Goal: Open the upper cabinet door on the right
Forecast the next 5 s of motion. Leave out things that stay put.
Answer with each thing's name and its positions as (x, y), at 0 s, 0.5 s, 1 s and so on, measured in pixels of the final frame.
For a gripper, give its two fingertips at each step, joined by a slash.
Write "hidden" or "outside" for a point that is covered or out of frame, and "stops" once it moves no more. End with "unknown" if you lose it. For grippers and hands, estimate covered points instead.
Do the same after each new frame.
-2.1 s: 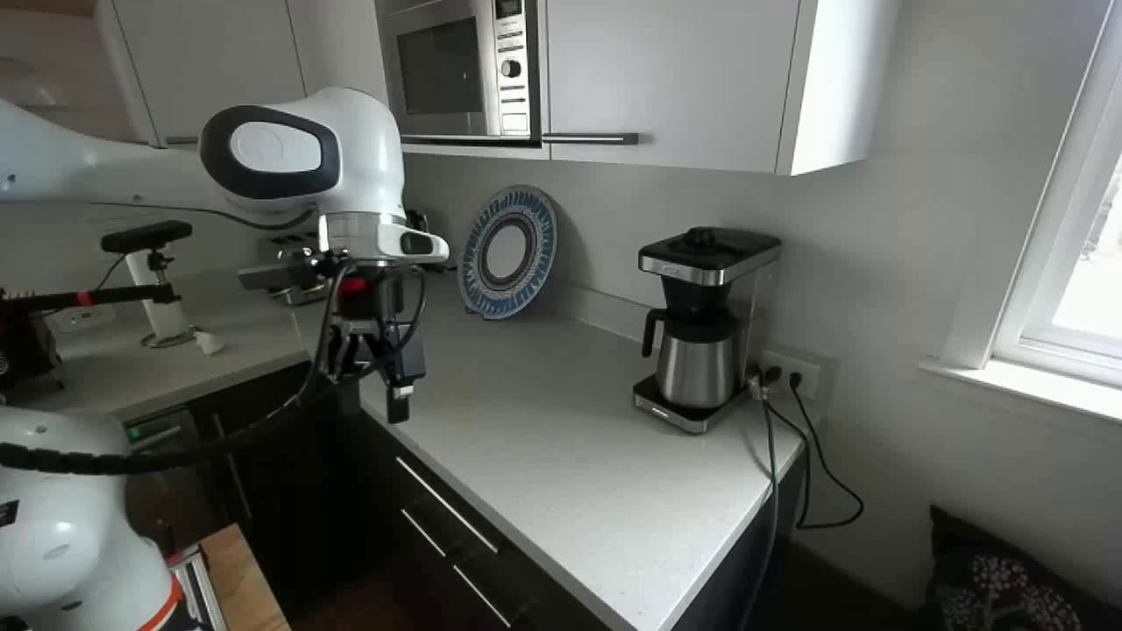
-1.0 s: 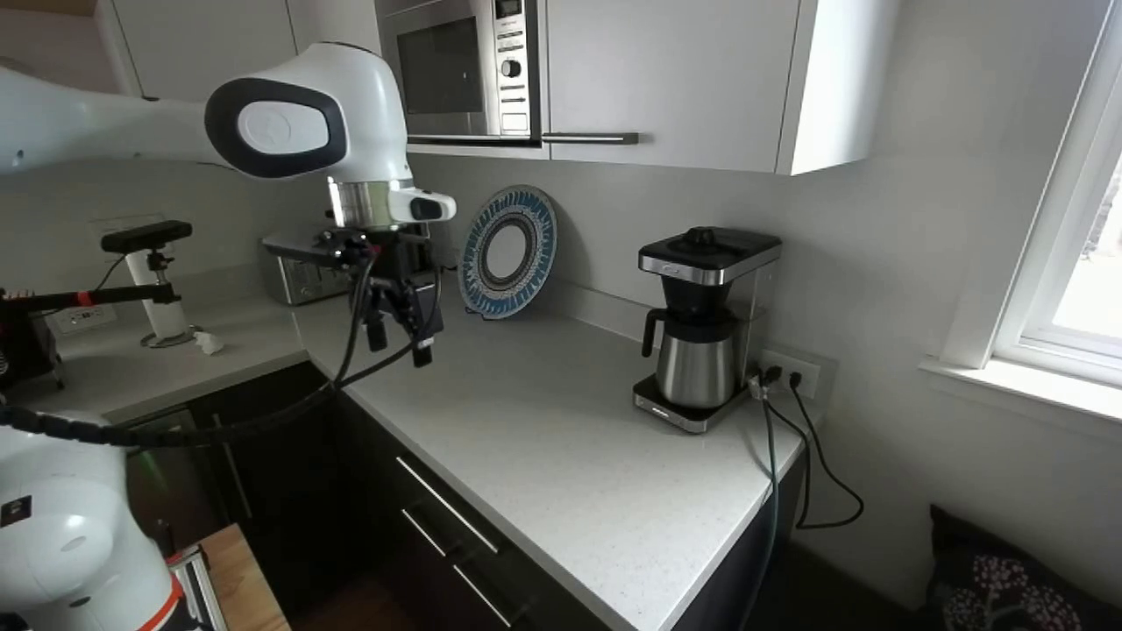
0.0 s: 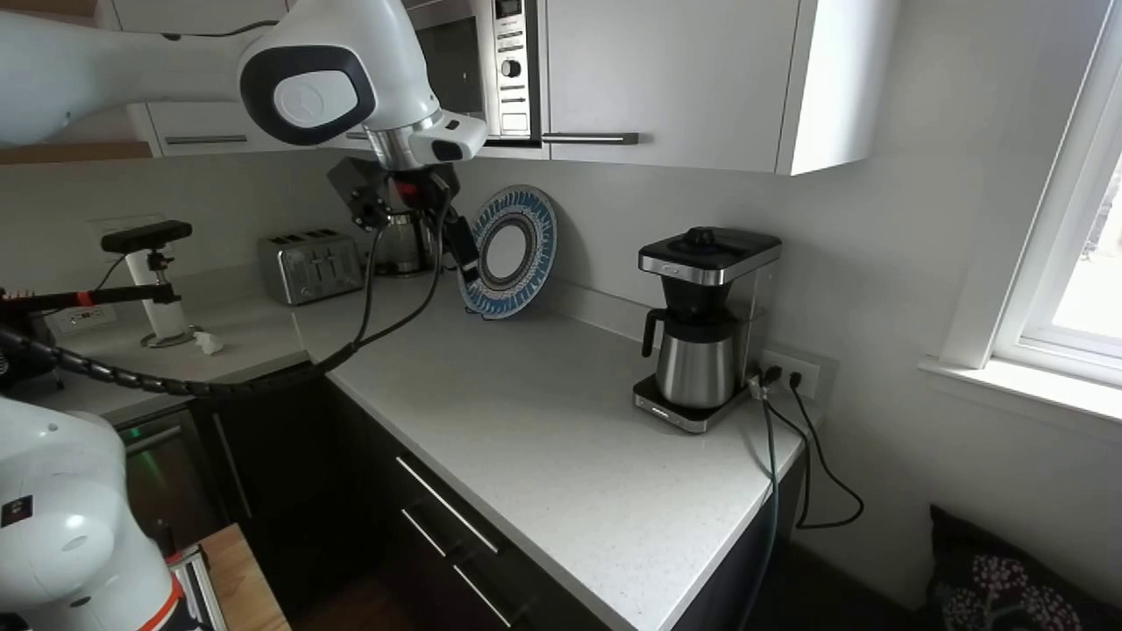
gripper: (473, 281)/(450, 256) (478, 270)/(457, 240) (493, 250)/(485, 211) (519, 225)/(521, 180) (521, 219)/(524, 172) (522, 219)/(525, 171) (525, 198)/(532, 147) (538, 177)/(546, 125) (547, 172)/(556, 121) (558, 159)/(563, 128) (562, 142)/(564, 135)

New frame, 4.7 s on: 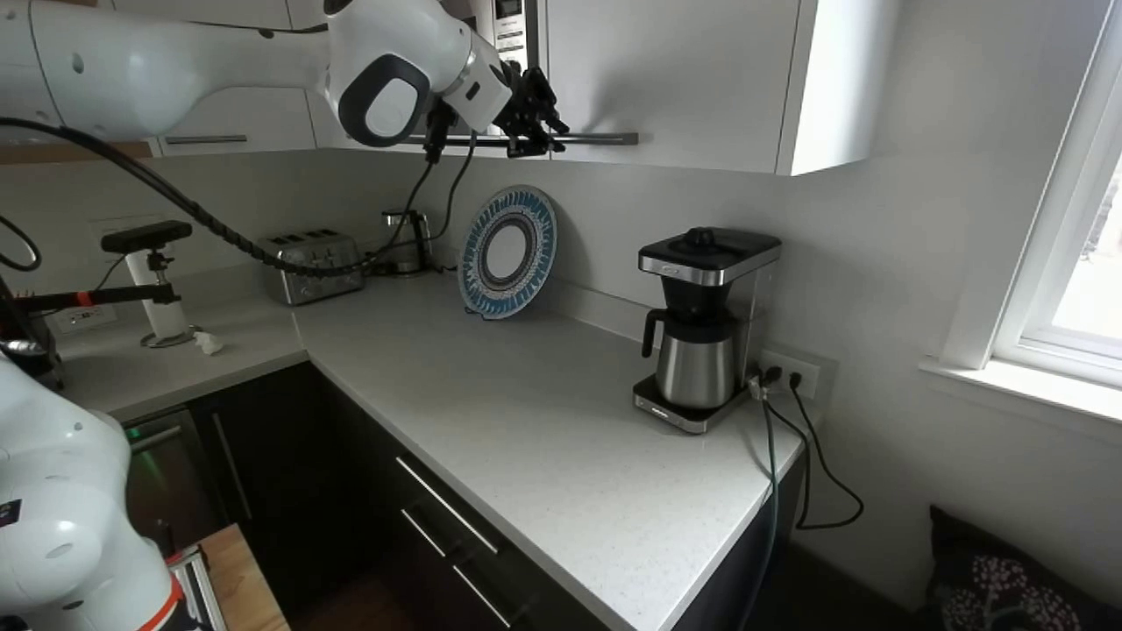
white cabinet door with metal handle: (670, 82) (670, 82) (670, 82) (670, 82) (670, 82) (667, 82) (658, 82) (646, 84) (635, 84) stops
gripper: (562, 151)/(565, 134) (564, 138)/(564, 138) (567, 153)/(572, 132) (558, 161)/(568, 115) (566, 152)/(571, 132) (567, 150)/(569, 139) (549, 152)/(552, 142) (532, 156)/(534, 145) (516, 160)/(517, 149) stops

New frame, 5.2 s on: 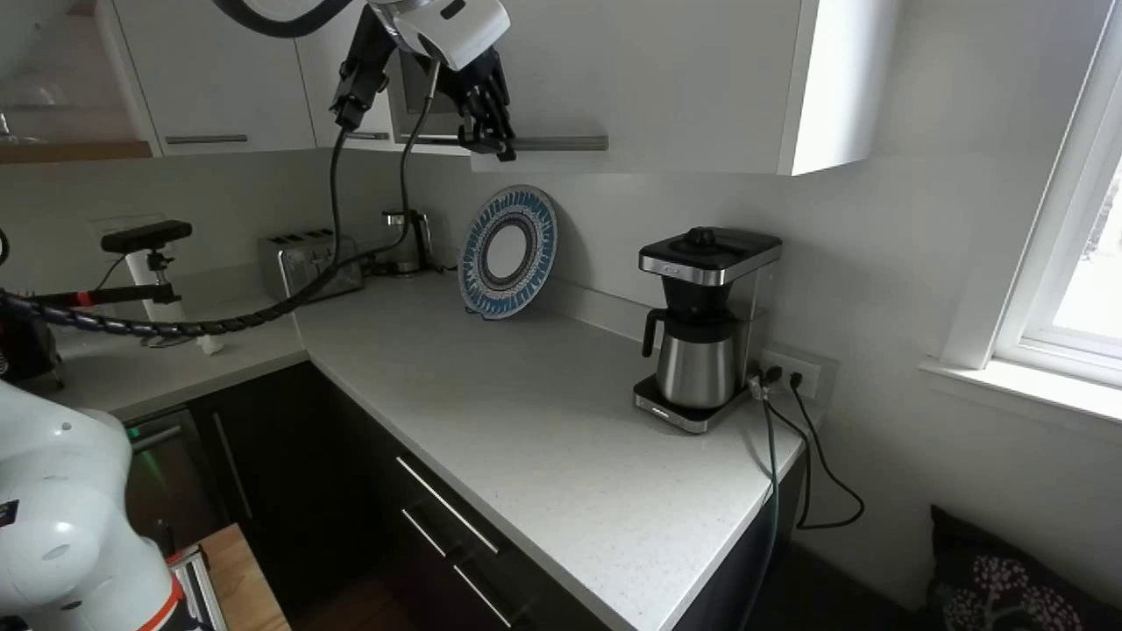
gripper: (510, 162)/(512, 151) (512, 170)/(512, 157) (525, 176)/(522, 162) (533, 178)/(530, 164) (553, 181)/(547, 167) (565, 183)/(558, 168) (573, 183)/(566, 169) (583, 184)/(574, 169) (634, 185)/(616, 156) (695, 196)/(658, 130) (694, 168)/(652, 100)

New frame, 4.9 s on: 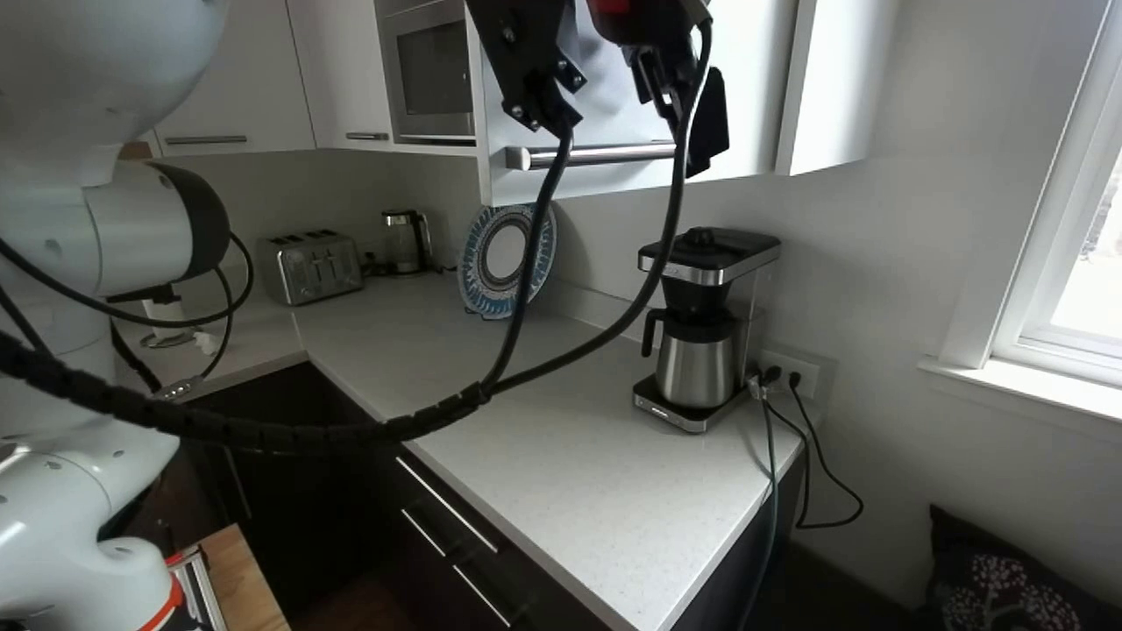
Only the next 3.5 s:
gripper: (695, 171)/(653, 104) (662, 157)/(618, 84) (608, 127)/(560, 55) (504, 79)/(469, 13) (355, 0)/outside outside (233, 12)/outside (259, 61)/(330, 18)

